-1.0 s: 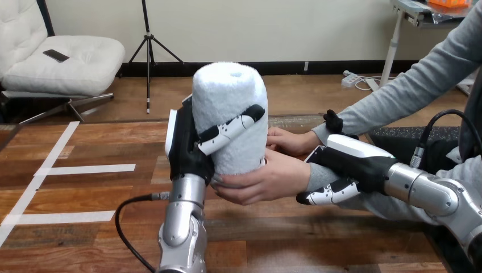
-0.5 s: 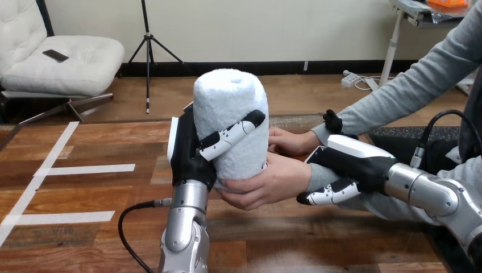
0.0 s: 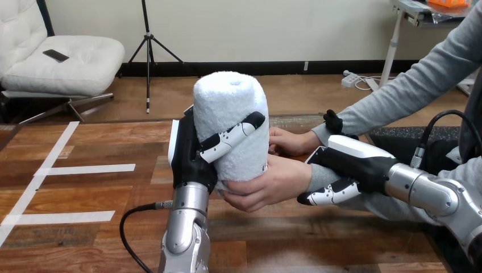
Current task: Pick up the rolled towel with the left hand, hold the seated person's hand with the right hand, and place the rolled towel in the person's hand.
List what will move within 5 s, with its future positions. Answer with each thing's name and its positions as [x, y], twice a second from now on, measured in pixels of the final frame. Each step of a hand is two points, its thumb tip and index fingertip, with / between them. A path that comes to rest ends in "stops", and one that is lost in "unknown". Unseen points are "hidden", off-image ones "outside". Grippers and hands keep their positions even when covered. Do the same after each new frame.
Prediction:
rolled white towel: [232, 130] [233, 131] [233, 131] [235, 130] [241, 127] [247, 124] [249, 124] [251, 125] [250, 130] [252, 127] [254, 123]
left robot hand: [262, 117]/[227, 106] [263, 118]/[227, 107] [264, 118]/[228, 107] [266, 118]/[230, 106] [261, 108]/[230, 95] [255, 99]/[230, 86] [244, 94]/[230, 81] [233, 92]/[229, 76] [225, 97]/[228, 73] stops
right robot hand: [299, 199]/[299, 168] [299, 199]/[299, 168] [299, 200]/[300, 169] [300, 201]/[300, 170] [301, 200]/[302, 170] [301, 200]/[303, 170] [302, 200]/[303, 170] [302, 201]/[303, 170] [301, 201]/[304, 170] [293, 203]/[292, 164] [287, 196]/[283, 156]
human hand on the left: [226, 184]/[220, 192] [227, 185]/[221, 192] [227, 185]/[221, 192] [230, 184]/[222, 192] [233, 181]/[225, 189] [236, 179]/[228, 188] [236, 179]/[228, 188] [237, 180]/[228, 189] [239, 184]/[230, 192] [239, 182]/[231, 191] [240, 179]/[232, 187]

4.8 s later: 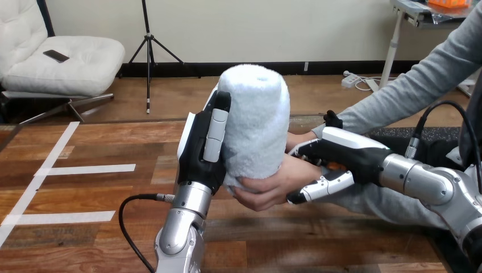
rolled white towel: [254, 124] [255, 121] [259, 119] [265, 117] [262, 118] [261, 121] [260, 122] [259, 124] [260, 125] [262, 126] [265, 127]
left robot hand: [224, 94]/[230, 75] [224, 98]/[230, 78] [208, 119]/[223, 80] [170, 137]/[200, 92] [150, 153]/[185, 106] [133, 170]/[173, 117] [131, 172]/[172, 119] [128, 173]/[170, 121] [132, 173]/[173, 117] [137, 173]/[179, 111] [137, 171]/[183, 105]
right robot hand: [288, 198]/[285, 158] [285, 192]/[281, 152] [285, 186]/[285, 147] [291, 179]/[291, 144] [309, 174]/[294, 142] [331, 181]/[316, 143] [359, 164]/[343, 121] [388, 147]/[370, 99] [394, 153]/[364, 96] [394, 165]/[349, 99] [381, 176]/[323, 106]
human hand on the left: [240, 180]/[232, 189] [240, 176]/[232, 186] [243, 175]/[235, 183] [248, 172]/[239, 180] [246, 173]/[237, 182] [246, 175]/[236, 183] [245, 176]/[237, 184] [245, 176]/[237, 185] [246, 176]/[238, 184] stops

